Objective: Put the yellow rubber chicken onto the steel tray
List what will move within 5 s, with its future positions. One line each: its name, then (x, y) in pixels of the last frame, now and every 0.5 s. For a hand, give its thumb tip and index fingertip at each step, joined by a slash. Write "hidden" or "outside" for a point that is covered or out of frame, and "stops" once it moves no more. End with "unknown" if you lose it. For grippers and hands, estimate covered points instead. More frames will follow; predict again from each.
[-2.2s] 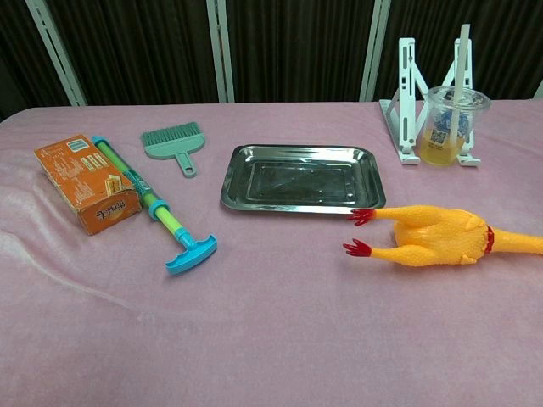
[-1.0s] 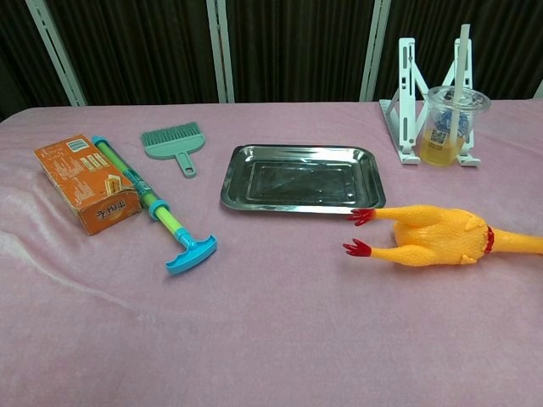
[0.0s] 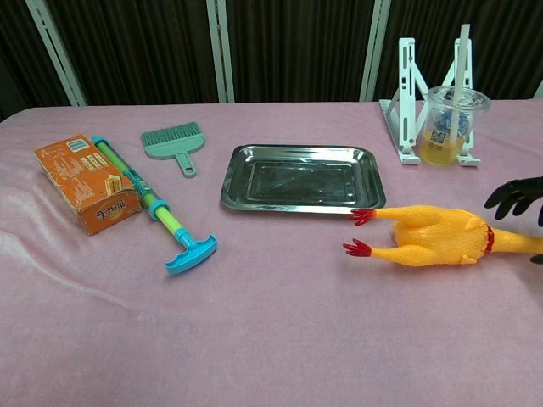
yellow rubber chicken: (458, 237) (459, 238) (452, 236) (440, 218) (424, 195) (390, 173) (355, 187) (350, 176) (346, 165) (348, 155) (361, 176)
left robot hand: outside outside outside outside (36, 156)/(98, 40) (192, 156)/(265, 40) (304, 192)/(365, 85) (334, 166)/(367, 132) (337, 148)/(354, 120) (331, 127)/(355, 58) (329, 148)/(345, 35)
right robot hand: (531, 259)/(486, 206) (524, 263)/(508, 236) (513, 260)/(515, 240) (509, 242)/(511, 219) (504, 219)/(501, 192) (475, 202)/(467, 170) (440, 216)/(434, 183) (433, 208)/(425, 172) (425, 197)/(422, 165) (424, 188)/(422, 156) (435, 201)/(434, 171)

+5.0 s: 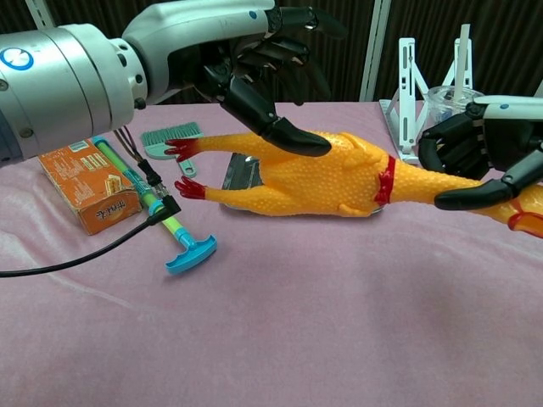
yellow rubber chicken: (361, 176) (362, 164) (361, 154) (360, 151) (363, 152) (373, 148) (360, 141) (327, 143) (312, 151) (323, 154) (327, 173)
left robot hand: (329, 148)/(345, 35) (322, 160)/(342, 63) (326, 152)/(337, 92) (329, 143)/(330, 101) (320, 134)/(330, 67) (274, 121)/(288, 44) (164, 104)/(189, 25) (72, 103)/(107, 20) (59, 123)/(91, 45) (63, 131)/(94, 54) (55, 129)/(85, 46)
right robot hand: (435, 201)/(434, 171) (437, 190)/(436, 161) (439, 181)/(437, 151) (440, 176)/(440, 146) (441, 178)/(441, 149) (442, 171)/(445, 145) (411, 156)/(418, 134) (363, 152)/(372, 134) (341, 157)/(351, 142) (352, 162)/(361, 147) (365, 168)/(356, 134)

